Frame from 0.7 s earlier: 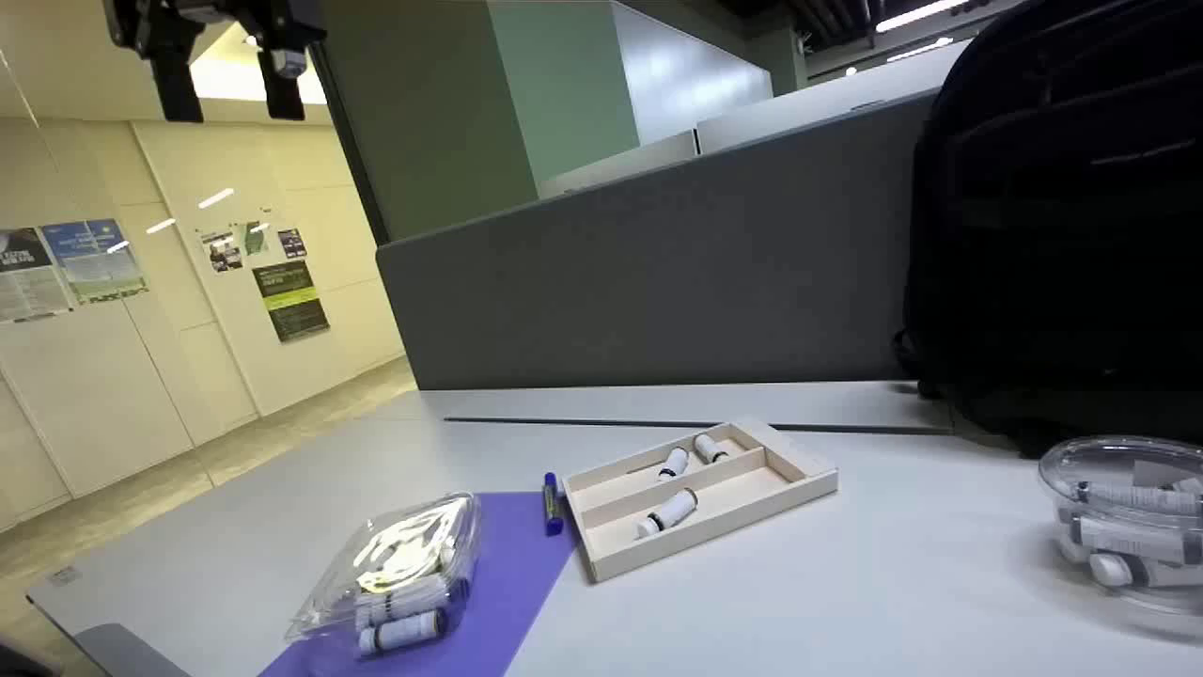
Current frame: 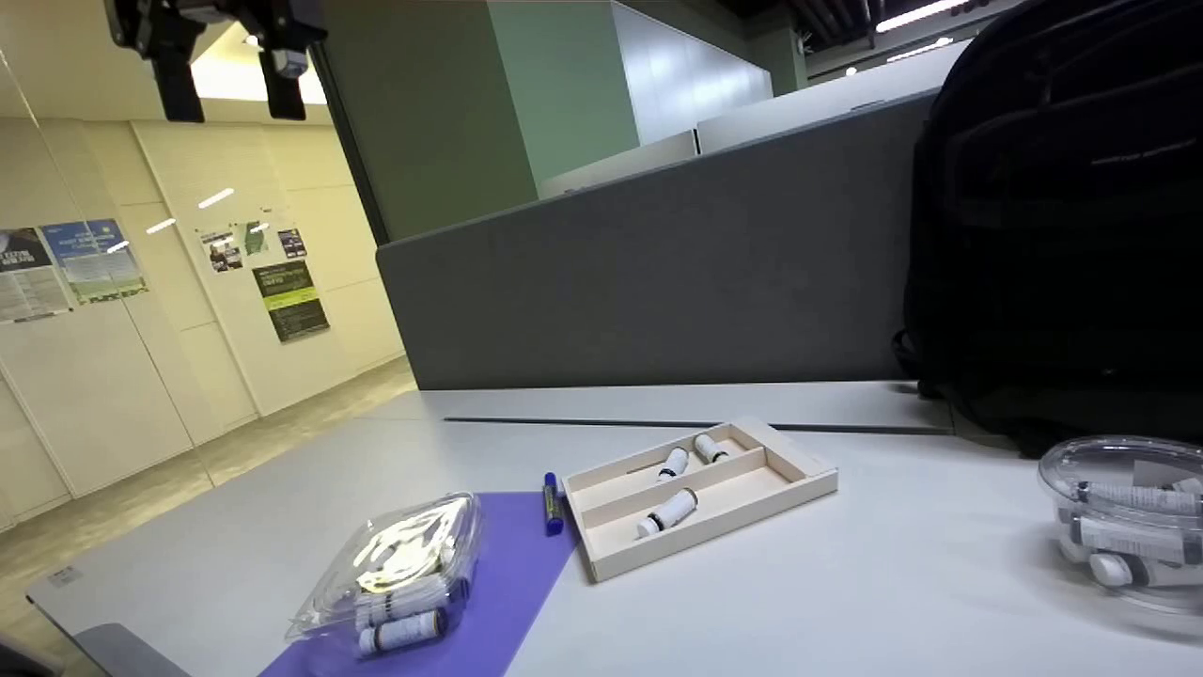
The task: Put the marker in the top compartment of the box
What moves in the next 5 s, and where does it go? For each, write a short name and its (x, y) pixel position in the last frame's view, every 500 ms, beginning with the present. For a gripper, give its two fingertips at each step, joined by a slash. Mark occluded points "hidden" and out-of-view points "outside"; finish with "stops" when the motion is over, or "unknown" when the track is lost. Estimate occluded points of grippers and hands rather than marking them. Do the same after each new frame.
gripper: (290, 117)/(193, 119) (290, 117)/(193, 119) (400, 173)/(307, 181) (491, 281)/(409, 291) (539, 332)/(463, 349) (557, 384)/(480, 403) (555, 410)/(476, 428) (562, 423)/(492, 442) (557, 465)/(491, 480) (553, 482)/(486, 494) (567, 499)/(499, 509)

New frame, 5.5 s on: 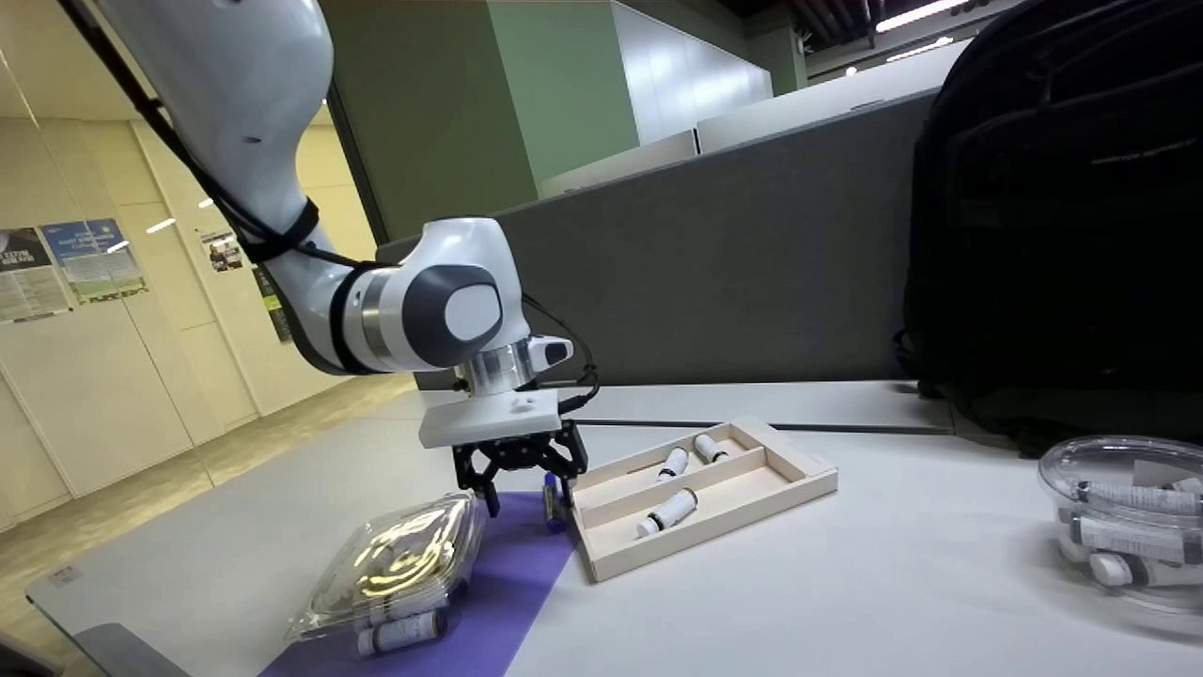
blue marker: (553, 502) (553, 502) (556, 502) (548, 505) (538, 508) (529, 492) (543, 448) (579, 452) (612, 466) (610, 483) (611, 487)
gripper: (568, 502)/(500, 511) (558, 504)/(490, 513) (561, 512)/(493, 520) (571, 517)/(505, 524) (556, 517)/(525, 520) (543, 502)/(528, 503) (555, 452)/(540, 454) (610, 446)/(595, 446) (628, 474)/(613, 472) (620, 497)/(603, 493) (623, 492)/(574, 482)

